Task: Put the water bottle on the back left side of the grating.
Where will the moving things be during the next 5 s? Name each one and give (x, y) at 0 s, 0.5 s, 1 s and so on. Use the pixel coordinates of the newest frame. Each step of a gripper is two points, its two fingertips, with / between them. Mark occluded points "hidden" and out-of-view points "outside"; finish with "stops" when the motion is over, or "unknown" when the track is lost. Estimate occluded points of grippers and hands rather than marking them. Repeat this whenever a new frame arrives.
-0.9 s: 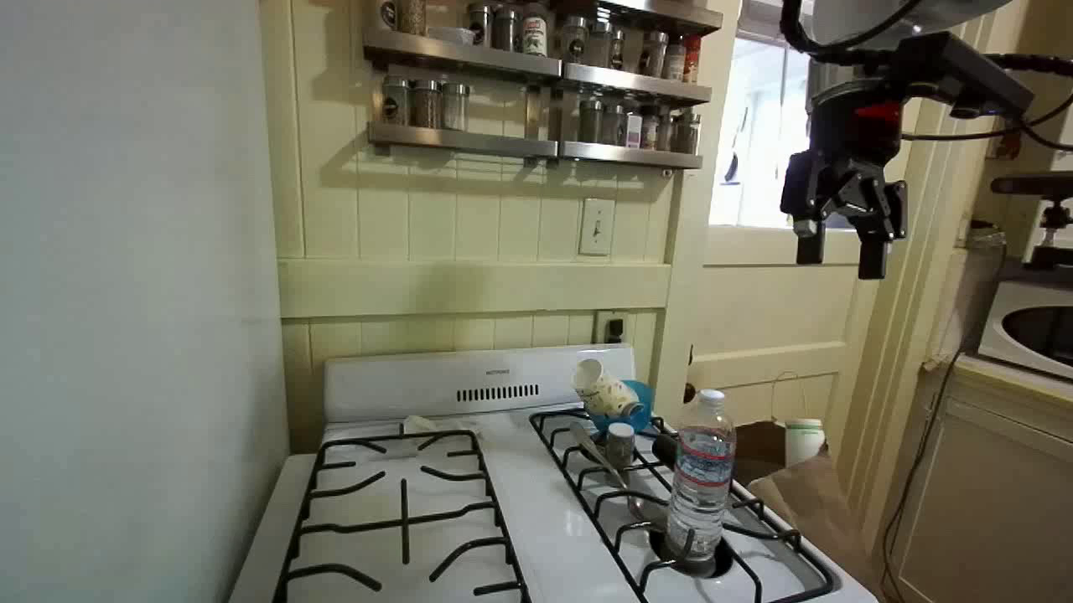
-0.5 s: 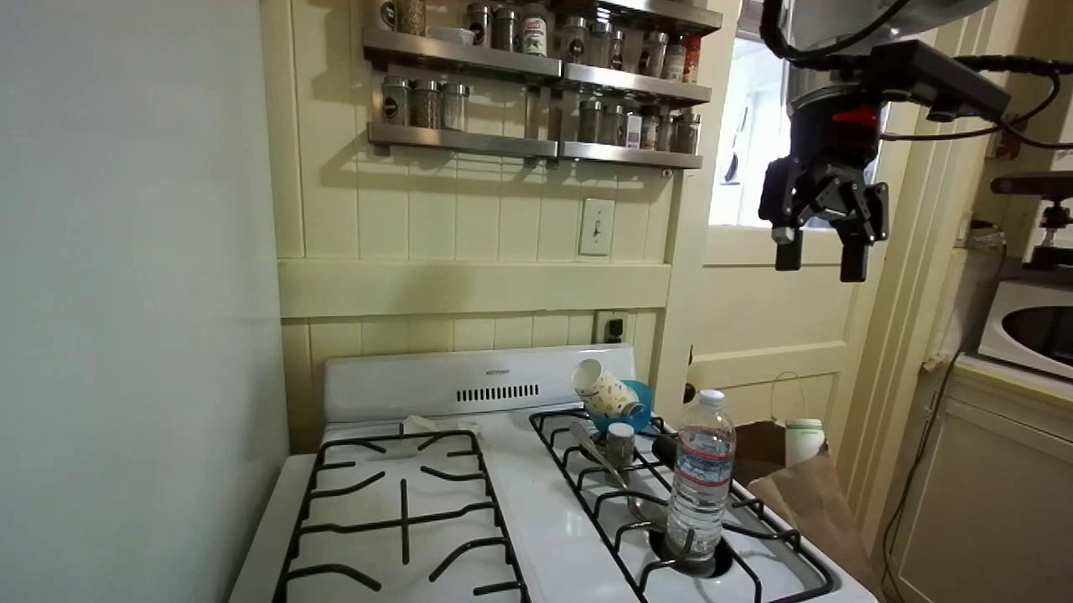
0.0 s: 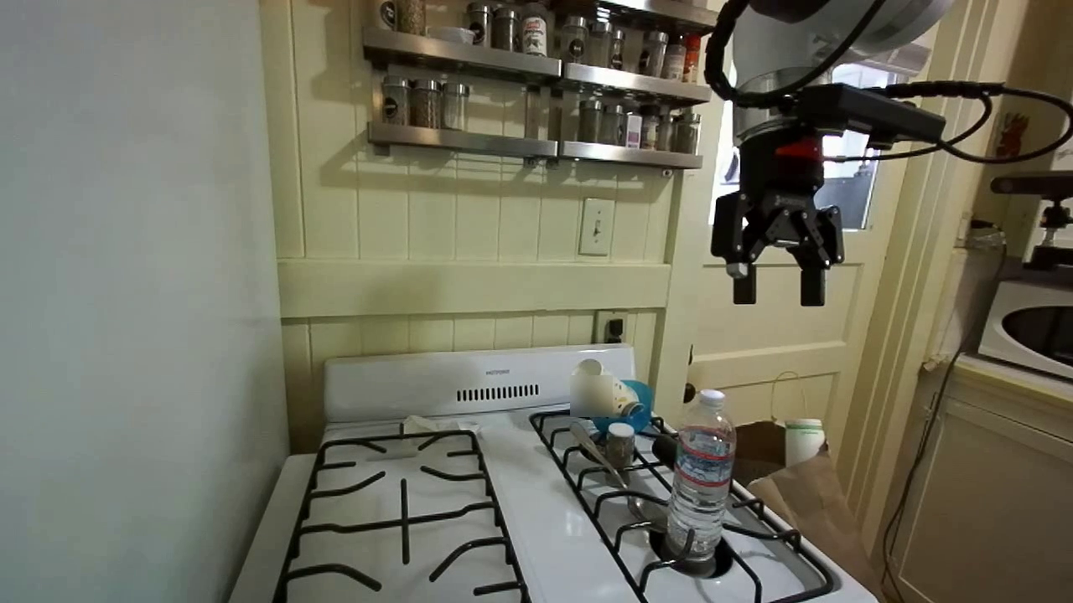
clear plastic water bottle: (701, 482) (701, 482) (701, 482) (701, 482) (702, 482) (702, 481) (697, 457) (631, 379) (582, 344) (538, 342) (496, 352)
gripper: (811, 306)/(749, 305) (780, 317)/(714, 314) (761, 361)/(699, 361) (753, 391)/(696, 393) (740, 405)/(692, 407) (729, 406)/(705, 408) (723, 395)/(701, 397) (681, 296)/(660, 295) (618, 266)/(598, 262) (587, 269)/(568, 265) (514, 279)/(495, 277)

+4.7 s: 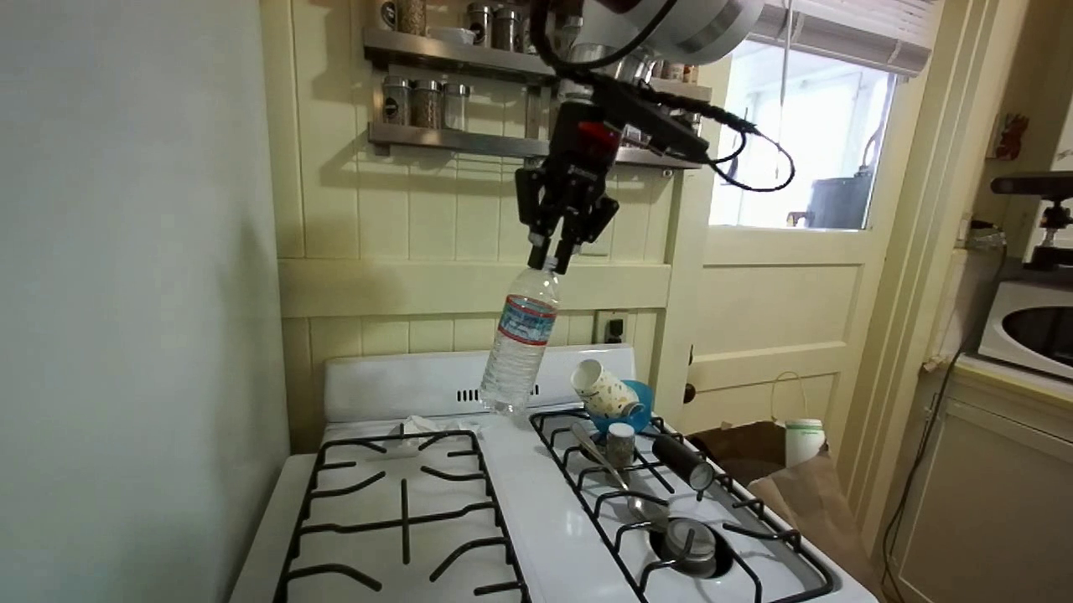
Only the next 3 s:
clear plastic water bottle: (521, 342) (483, 357) (445, 371) (409, 386) (406, 394) (404, 402) (402, 407)
gripper: (557, 272)/(537, 268) (496, 280)/(476, 280) (450, 307)/(431, 307) (429, 316)/(410, 318) (425, 329)/(406, 333) (422, 335)/(403, 340) (422, 330)/(391, 337)

